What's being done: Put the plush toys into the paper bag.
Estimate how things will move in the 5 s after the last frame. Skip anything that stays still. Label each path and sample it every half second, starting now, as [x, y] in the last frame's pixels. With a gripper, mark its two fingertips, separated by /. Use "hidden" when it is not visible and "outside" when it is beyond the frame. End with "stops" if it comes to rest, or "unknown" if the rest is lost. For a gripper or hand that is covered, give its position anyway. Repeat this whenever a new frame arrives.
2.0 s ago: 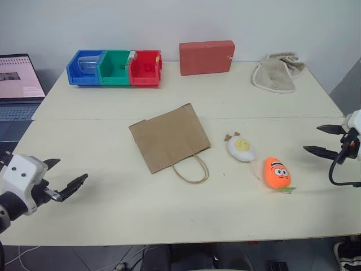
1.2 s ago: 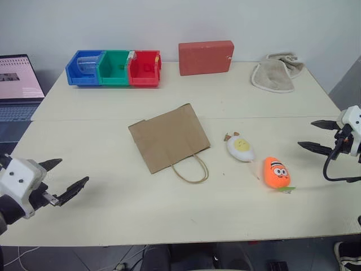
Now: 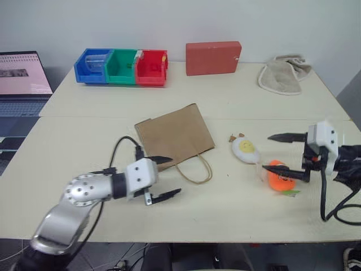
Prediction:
brown paper bag: [175, 137] [177, 137] [177, 137] [177, 136] [177, 134] [177, 132] [175, 126] [172, 123] [175, 126] stops
left gripper: [173, 159]/[181, 190] [195, 164]/[200, 193] [202, 177]/[203, 180] [199, 161]/[200, 163] [196, 148]/[197, 150] [195, 137]/[195, 139] [185, 88]/[186, 90] [182, 63]/[183, 66] [185, 89]/[186, 92] [191, 103]/[191, 105] [191, 105]/[192, 107]
right gripper: [267, 138]/[262, 166] [254, 160]/[249, 189] [256, 164]/[250, 194] [242, 169]/[237, 189] [211, 158]/[208, 168] [186, 149]/[184, 151] [188, 150]/[186, 152] [187, 150]/[184, 152] [215, 144]/[210, 154] [250, 136]/[242, 156] [248, 148]/[245, 157]

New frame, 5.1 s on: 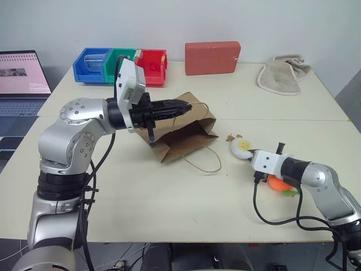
white and yellow egg plush: [242, 148] [230, 149] [190, 145] [171, 143] [171, 141] stops
orange carrot plush: [280, 177] [280, 177] [280, 177] [283, 177] [283, 177] [283, 177] [285, 177] [288, 174] [256, 159] [210, 145] [193, 139]
left gripper: [191, 105]/[192, 107] [191, 107]/[191, 109] [191, 105]/[192, 107] [194, 106]/[195, 108] [193, 105]/[194, 107] [194, 105]/[194, 108] [195, 110]/[196, 112] [196, 112]/[197, 114] [194, 107]/[195, 109] [196, 103]/[196, 105] [197, 103]/[197, 106]
right gripper: [248, 150]/[246, 158] [243, 149]/[245, 156] [198, 145]/[199, 150] [173, 142]/[172, 147] [173, 137]/[168, 151] [206, 141]/[202, 169] [277, 161]/[273, 186] [293, 170]/[290, 183] [264, 158]/[265, 165] [217, 145]/[218, 152] [197, 139]/[196, 145]

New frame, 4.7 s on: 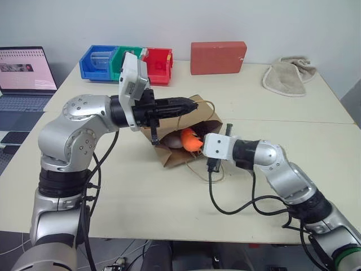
brown paper bag: [182, 131] [181, 131] [181, 130] [182, 130] [181, 130] [180, 130] [185, 126] [195, 120] stops
white and yellow egg plush: [174, 140] [172, 140] [172, 139] [173, 140] [173, 140] [172, 140] [180, 136] [192, 130] hidden hidden hidden
orange carrot plush: [193, 141] [193, 138] [197, 132] [198, 133] [199, 133] [198, 133] [204, 129] [211, 121] [206, 117] stops
left gripper: [197, 103]/[198, 106] [196, 104]/[197, 106] [195, 103]/[196, 106] [198, 103]/[199, 106] [199, 103]/[199, 106] [196, 102]/[197, 104] [189, 88]/[190, 91] [184, 70]/[187, 75] [179, 76]/[186, 87] [153, 99]/[164, 114] [149, 105]/[161, 121]
right gripper: [199, 141]/[199, 147] [195, 137]/[194, 144] [201, 128]/[190, 145] [208, 138]/[202, 166] [215, 149]/[207, 173] [216, 158]/[209, 168] [223, 143]/[222, 145] [234, 113]/[233, 116] [232, 96]/[231, 102] [241, 98]/[235, 123] [238, 108]/[232, 142]

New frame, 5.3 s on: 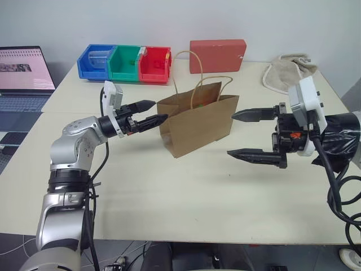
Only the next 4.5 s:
brown paper bag: [197, 119] [196, 120] [196, 121] [197, 121] [197, 121] [198, 122] [199, 124] [207, 129] [219, 136] [228, 141]
left gripper: [156, 102]/[168, 116] [157, 109]/[168, 124] [157, 113]/[166, 129] [158, 116]/[168, 132] [163, 119]/[175, 135] [170, 118]/[182, 130] [177, 120]/[180, 123] [179, 120]/[182, 124] [190, 124]/[193, 131] [198, 128]/[200, 138]
right gripper: [231, 117]/[227, 152] [232, 119]/[230, 154] [234, 121]/[232, 156] [234, 125]/[233, 161] [234, 128]/[232, 165] [233, 126]/[229, 162] [231, 124]/[226, 160] [246, 121]/[236, 155] [277, 125]/[263, 157] [296, 130]/[279, 161]

